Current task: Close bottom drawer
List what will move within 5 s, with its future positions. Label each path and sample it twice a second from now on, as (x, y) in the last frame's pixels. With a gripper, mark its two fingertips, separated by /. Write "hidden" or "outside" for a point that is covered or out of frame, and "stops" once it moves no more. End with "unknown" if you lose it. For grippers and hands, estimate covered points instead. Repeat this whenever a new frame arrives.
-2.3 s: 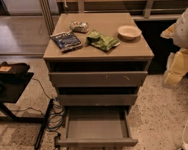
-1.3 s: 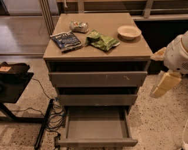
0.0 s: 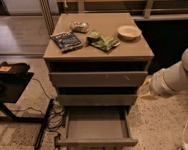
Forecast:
robot gripper with yellow fingers: (137, 93)/(138, 96) (133, 100)/(134, 103) (129, 107)/(130, 110) (126, 114)/(127, 116) (125, 119)/(126, 121) (124, 123)/(125, 125) (123, 129)/(124, 131) (122, 133)/(123, 135) (121, 137)/(122, 139) (120, 140)/(121, 142) (119, 144)/(120, 146)

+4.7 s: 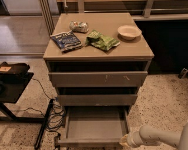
gray bottom drawer: (97, 127) (97, 127) (97, 127) (97, 127) (97, 127) (97, 122) (97, 117) (96, 113) (96, 111) (96, 110) (96, 109)
robot gripper with yellow fingers: (120, 142)/(120, 143) (118, 145)/(119, 147) (117, 146)/(118, 148) (116, 147)/(117, 149) (116, 147)/(117, 149) (113, 140)/(113, 148) (109, 134)/(110, 146) (107, 128)/(108, 132) (108, 122)/(109, 125) (109, 118)/(110, 120) (109, 118)/(110, 120)

